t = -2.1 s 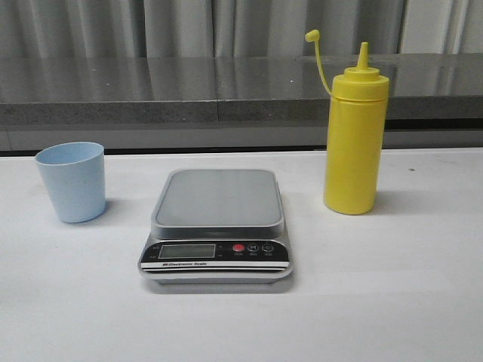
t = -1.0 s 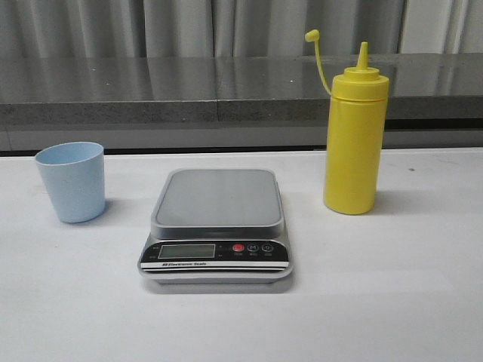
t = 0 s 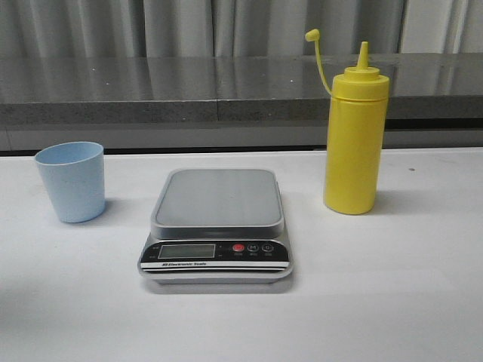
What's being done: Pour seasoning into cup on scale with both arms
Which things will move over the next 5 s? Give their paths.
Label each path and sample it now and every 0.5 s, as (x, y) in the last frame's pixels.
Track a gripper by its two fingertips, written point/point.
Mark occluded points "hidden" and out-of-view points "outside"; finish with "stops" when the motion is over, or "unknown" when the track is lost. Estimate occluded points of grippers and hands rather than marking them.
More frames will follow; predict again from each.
light blue cup: (73, 182) (73, 182) (73, 182) (73, 182) (77, 173) (151, 115) (197, 137) (202, 157) stops
robot's left gripper: outside outside/(26, 80) (20, 160)/(59, 159) (39, 164)/(61, 163) (51, 155)/(53, 155) (132, 58)/(134, 58) (185, 118)/(187, 119) (176, 125)/(193, 127) (174, 71)/(185, 71) outside outside

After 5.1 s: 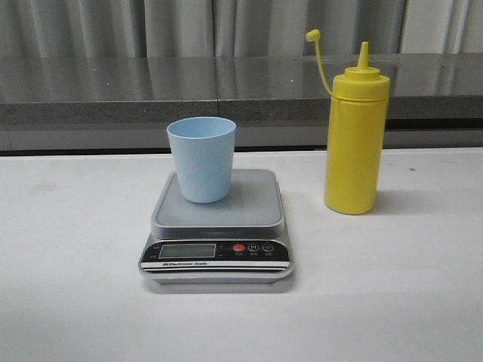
robot's right gripper: outside outside outside outside outside (481, 89)/outside (431, 107)/outside (376, 138)/(433, 129) (341, 141)/(391, 137) (323, 143)/(371, 141) (326, 143)/(364, 143)

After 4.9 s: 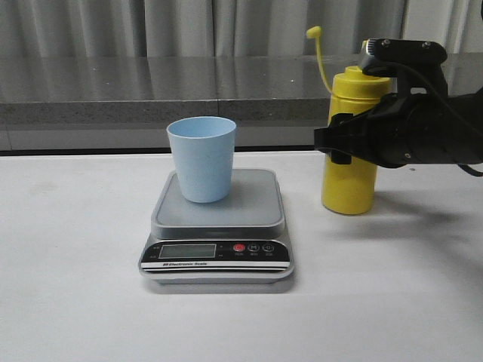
yellow squeeze bottle: (354, 137) (353, 115) (349, 100) (324, 92) (321, 88) (320, 86) (318, 87) (303, 66) (310, 75) (330, 76) (356, 92)
robot's right gripper: (326, 143)/(364, 143) (323, 125)/(360, 115) (326, 122)/(347, 91) (310, 117)/(321, 79) (321, 111)/(322, 69) (312, 122)/(307, 79) (315, 111)/(304, 70) (304, 86)/(284, 46) (305, 124)/(300, 83) (310, 92)/(333, 60) (337, 88)/(376, 77)

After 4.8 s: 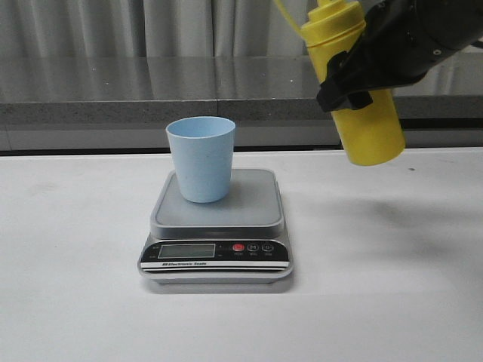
yellow squeeze bottle: (353, 80) (359, 109) (360, 125) (358, 132) (357, 135) stops
robot's right gripper: (326, 101)/(359, 81) (336, 119)/(373, 112) (328, 134)/(365, 129) (327, 140)/(363, 135) (323, 134)/(369, 130) (363, 121)/(410, 117) (474, 118)/(474, 118) outside outside outside outside

